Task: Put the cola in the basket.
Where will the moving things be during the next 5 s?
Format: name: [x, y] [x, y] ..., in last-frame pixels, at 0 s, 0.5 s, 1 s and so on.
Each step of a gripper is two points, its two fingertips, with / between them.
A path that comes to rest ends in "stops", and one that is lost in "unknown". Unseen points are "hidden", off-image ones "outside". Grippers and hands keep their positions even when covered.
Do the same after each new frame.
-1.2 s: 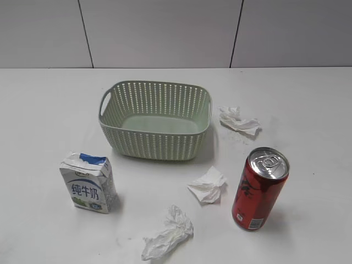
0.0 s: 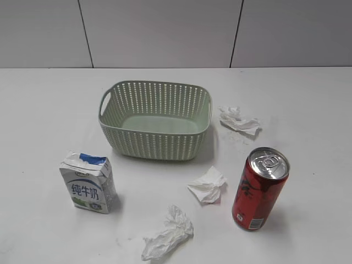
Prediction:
red cola can: [260, 189] [260, 189] [260, 189] [260, 184] [259, 178] [251, 167] [211, 140] [171, 112] [161, 107] [159, 107] [158, 107]
robot's right gripper: outside outside [283, 158]/[311, 138] [252, 176]/[281, 155] [247, 204]/[271, 186] [251, 152]/[272, 135] [203, 43]/[225, 31] [152, 111]/[169, 96] [143, 124]/[164, 107] [128, 48]/[155, 37] [241, 12]/[268, 11]

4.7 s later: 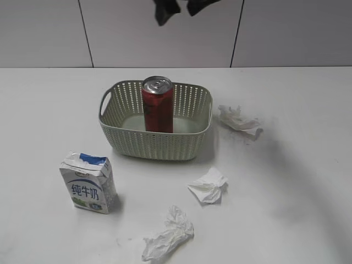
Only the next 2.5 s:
robot's right gripper: [162, 26]/[189, 20] [298, 14]/[326, 18] outside outside outside outside

